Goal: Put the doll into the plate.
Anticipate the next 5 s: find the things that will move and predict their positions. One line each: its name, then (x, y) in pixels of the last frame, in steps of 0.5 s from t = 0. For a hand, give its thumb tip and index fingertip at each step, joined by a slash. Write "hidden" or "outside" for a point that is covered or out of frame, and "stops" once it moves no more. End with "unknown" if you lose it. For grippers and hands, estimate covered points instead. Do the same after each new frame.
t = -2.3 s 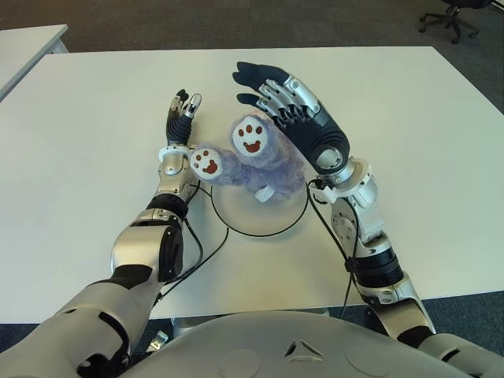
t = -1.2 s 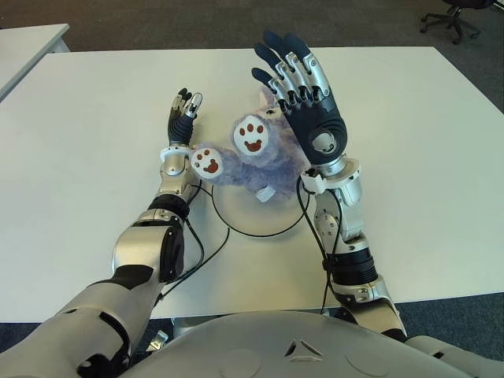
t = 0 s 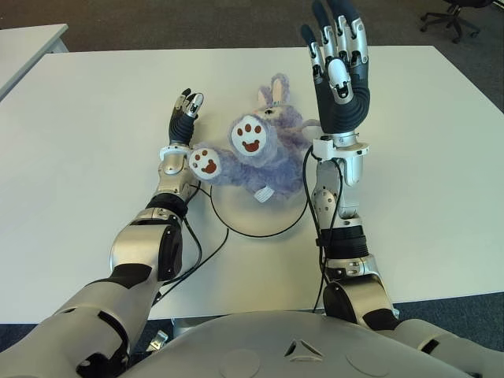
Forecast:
left robot hand: (200, 94)/(187, 90) (199, 94)/(187, 90) (199, 94)/(187, 90) (199, 94)/(187, 90) (199, 94)/(187, 90) (197, 93)/(185, 90) (196, 93)/(184, 90) (194, 93)/(182, 89) (192, 92)/(180, 88) stops
right robot hand: (335, 63)/(331, 0) (342, 69)/(359, 0) (348, 79)/(372, 0) (362, 72)/(384, 0) (375, 74)/(370, 0) (386, 72)/(373, 0) (390, 69)/(377, 0) (373, 71)/(366, 9) (350, 75)/(352, 19) (328, 79)/(338, 30) (317, 82)/(331, 38)

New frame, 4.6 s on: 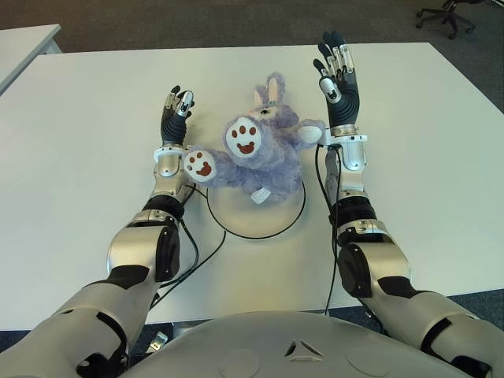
left robot hand: (190, 92)/(177, 87) (189, 93)/(176, 87) (189, 93)/(176, 87) (187, 92)/(175, 87) (184, 92)/(172, 87) (182, 92)/(171, 87) (179, 91)/(169, 87) (178, 92)/(169, 87) (178, 92)/(169, 87) stops
right robot hand: (324, 80)/(335, 32) (316, 83)/(330, 41) (312, 84)/(326, 47) (312, 84)/(326, 51) (318, 85)/(329, 62) (316, 88)/(327, 70) (314, 90)/(325, 75) (311, 91)/(321, 78) (308, 93)/(317, 81) (307, 94)/(317, 85) (308, 94)/(318, 86)

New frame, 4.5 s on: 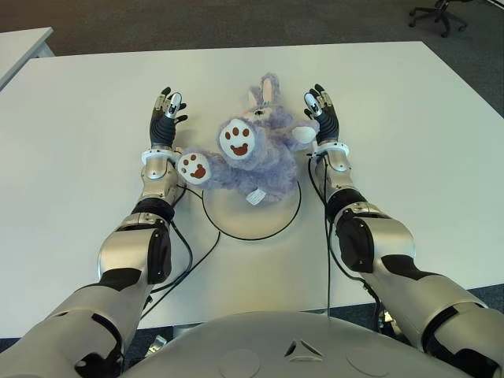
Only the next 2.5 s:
left robot hand: (177, 94)/(167, 88) (176, 94)/(165, 89) (174, 95)/(163, 89) (173, 96)/(161, 90) (170, 96)/(159, 91) (169, 97)/(157, 91)

